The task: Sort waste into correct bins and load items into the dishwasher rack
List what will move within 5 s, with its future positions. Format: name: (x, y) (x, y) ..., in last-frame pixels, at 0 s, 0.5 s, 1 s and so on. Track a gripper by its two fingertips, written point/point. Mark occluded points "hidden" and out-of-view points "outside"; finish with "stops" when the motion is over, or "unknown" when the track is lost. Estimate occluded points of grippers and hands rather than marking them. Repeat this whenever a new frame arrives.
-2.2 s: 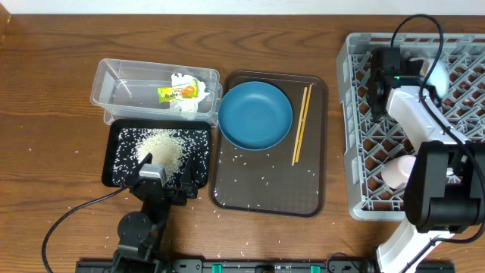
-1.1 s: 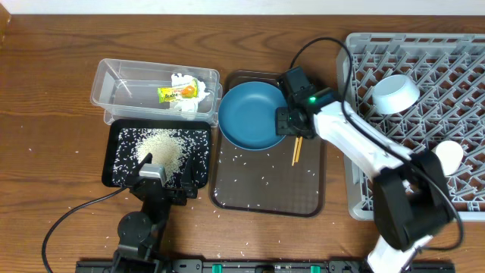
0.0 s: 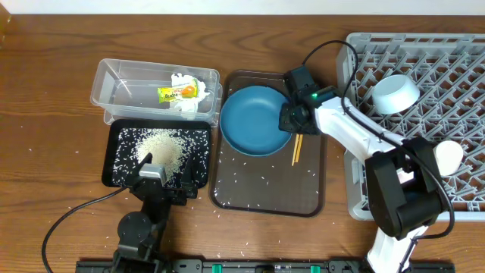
blue plate: (256, 121) (344, 81) hidden hidden (444, 75) (416, 86) (411, 89) stops
wooden chopstick: (304, 124) (304, 124) (304, 124) (304, 124) (304, 124) (304, 124) (304, 124) (307, 124) (321, 109) (348, 88) (366, 96)
robot's right gripper: (292, 124)/(292, 124) (380, 88)/(380, 88) outside outside (452, 68)/(471, 58) (387, 79)/(423, 64) (302, 113)/(319, 115) (303, 126)/(312, 129) (311, 124)/(311, 124) (369, 88)/(369, 88) (348, 98)/(367, 99)

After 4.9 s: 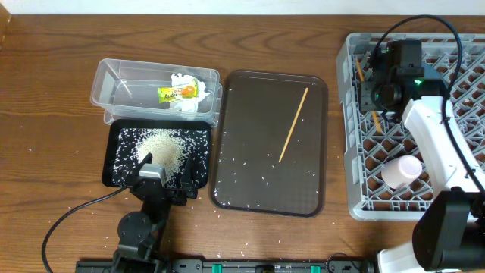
wooden chopstick: (368, 96) (358, 93) stops
wooden chopstick: (293, 125) (293, 125) (293, 125) (299, 128) (377, 77) (364, 89) (358, 93) stops
robot's right gripper: (359, 97)/(376, 96) (292, 114)/(311, 112) (289, 123)/(295, 124) (299, 127)/(299, 127) (376, 81)/(376, 81) (355, 93)/(372, 92) (338, 121)/(380, 106) (362, 175)/(412, 156) (359, 186)/(408, 167) (343, 182)/(386, 167) (338, 164)/(379, 150)

